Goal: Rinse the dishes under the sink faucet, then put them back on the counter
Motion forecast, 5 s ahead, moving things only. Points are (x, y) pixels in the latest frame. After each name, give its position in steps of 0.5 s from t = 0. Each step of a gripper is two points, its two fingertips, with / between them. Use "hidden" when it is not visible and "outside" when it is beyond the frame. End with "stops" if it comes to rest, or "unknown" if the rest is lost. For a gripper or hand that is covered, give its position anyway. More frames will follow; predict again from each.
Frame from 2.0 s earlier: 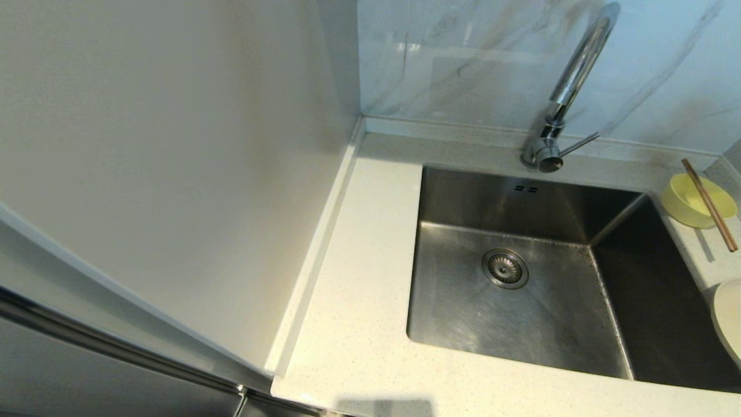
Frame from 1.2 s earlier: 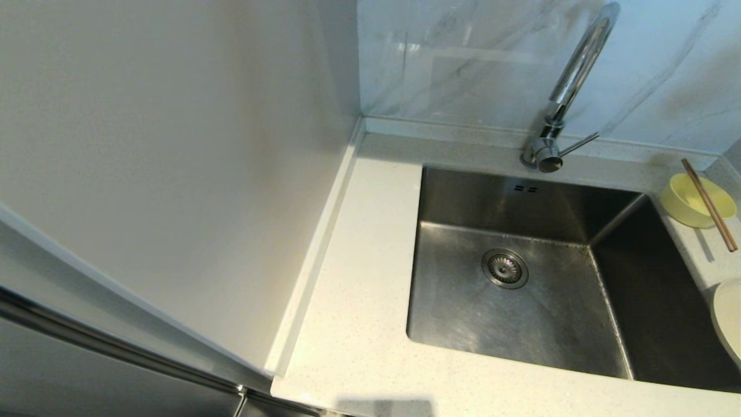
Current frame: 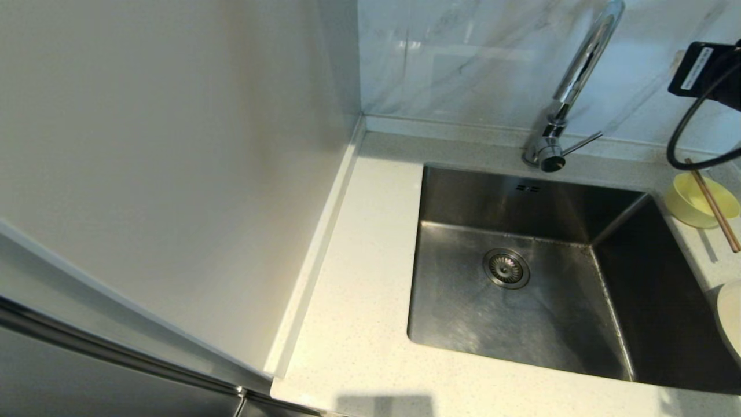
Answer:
robot's right gripper: (678, 65)/(680, 65) (625, 86)/(626, 86) (607, 107)/(609, 107) (600, 120)/(601, 120) (597, 122)/(598, 122) (603, 147)/(604, 147) (616, 119)/(618, 119) (602, 125)/(603, 125) (597, 143)/(599, 143) (621, 137)/(622, 137) (729, 128)/(731, 129)

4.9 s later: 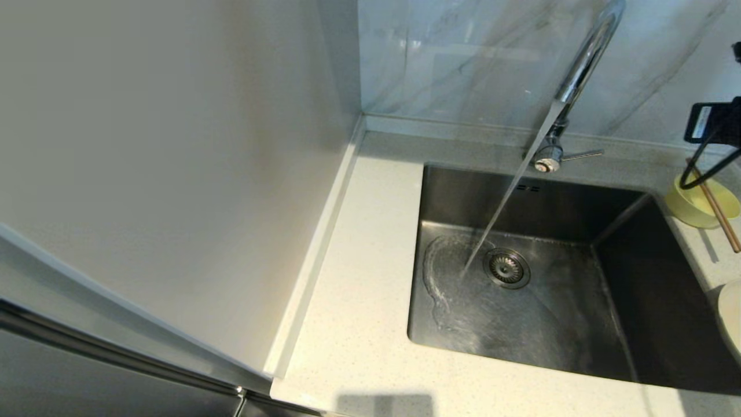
white plate: (734, 324) (734, 324) (734, 324) (734, 324) (734, 324) (734, 324) (735, 324) (738, 324) (738, 321) (723, 310) (709, 300)
robot's right gripper: (701, 122)/(702, 122) outside outside outside (711, 326)/outside (699, 333)/outside (715, 345)/outside (733, 350)/outside (728, 335)/(733, 335) (718, 323)/(722, 322) (676, 307)/(680, 306)

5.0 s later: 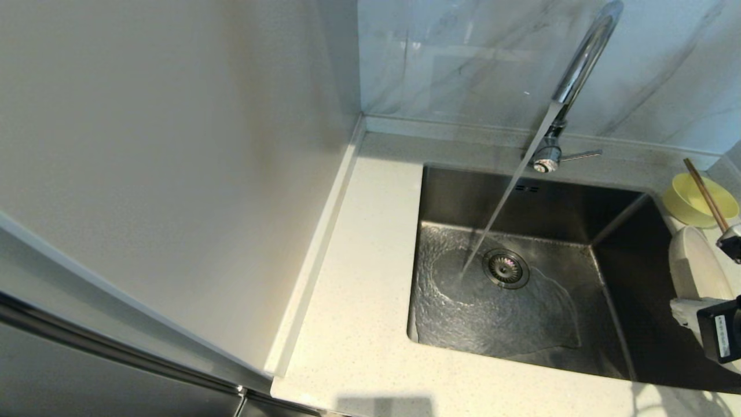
white plate: (709, 300) (635, 264) (562, 227) (536, 218) (523, 218) (513, 213) (559, 226) (605, 239) (650, 239) (688, 265) (739, 268)
robot's right gripper: (676, 307)/(680, 306) (578, 239)/(581, 237) (541, 236)/(544, 235) (519, 225)/(522, 224) (506, 225)/(509, 224) (491, 219)/(494, 218) (530, 253)/(533, 252) (613, 204)/(617, 204) (633, 220)/(637, 220) (660, 267)/(663, 267) (735, 303)/(740, 301)

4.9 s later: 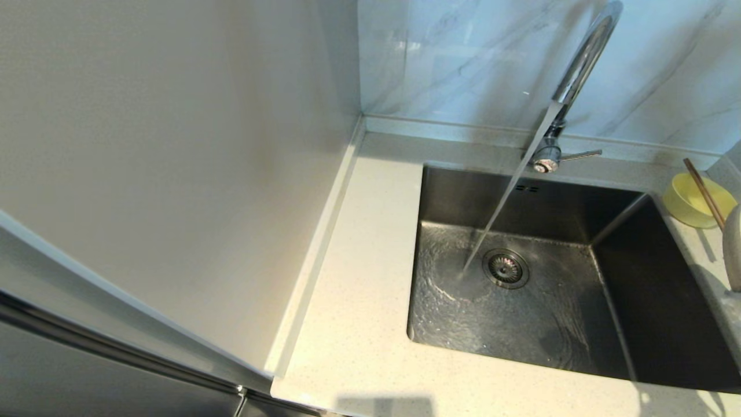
white plate: (739, 268) hidden hidden hidden (740, 341) stops
robot's right gripper: (729, 295)/(733, 294) outside outside outside (733, 363)/outside outside outside (695, 143)/outside (725, 101)/outside (708, 202)/outside (693, 192)/outside

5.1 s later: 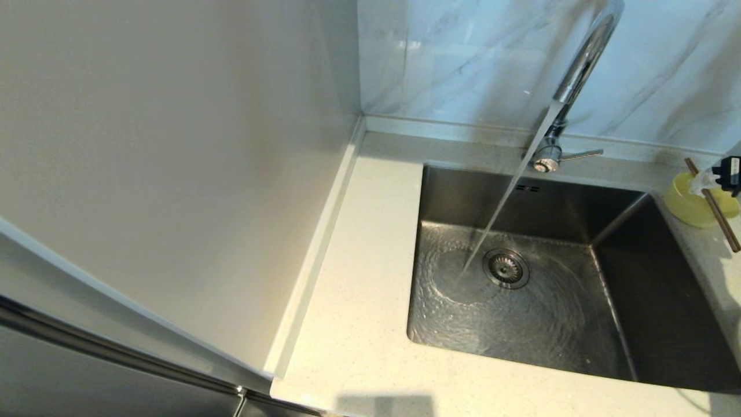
wooden chopsticks: (711, 205) (711, 205) (711, 205) (711, 205) (711, 205) (713, 205) (717, 205) (722, 203) (732, 185) (710, 202) (656, 217)
robot's right gripper: (691, 191)/outside (688, 194)/outside (684, 193)/outside (682, 192)/outside (682, 194)/outside (680, 199)/outside (691, 201)/(727, 203) (707, 200)/(714, 200) (726, 177)/(732, 177) (704, 204)/(710, 204) (626, 208)/(630, 207)

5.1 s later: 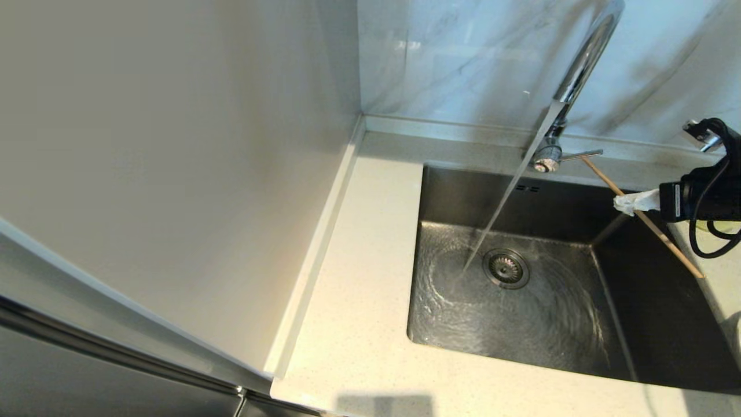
wooden chopsticks: (641, 217) (630, 208) (617, 209) (603, 213) (589, 217) (584, 218) (579, 216) (574, 212) (557, 209) (591, 226) (636, 217)
robot's right gripper: (618, 207)/(621, 206) (608, 195)/(611, 194) (591, 207)/(594, 205) (577, 208)/(579, 206) (567, 209)/(569, 207) (564, 212)/(566, 209) (560, 209)/(562, 207) (557, 206)/(560, 204) (538, 202)/(540, 199) (566, 217)/(569, 216) (621, 217)/(624, 216)

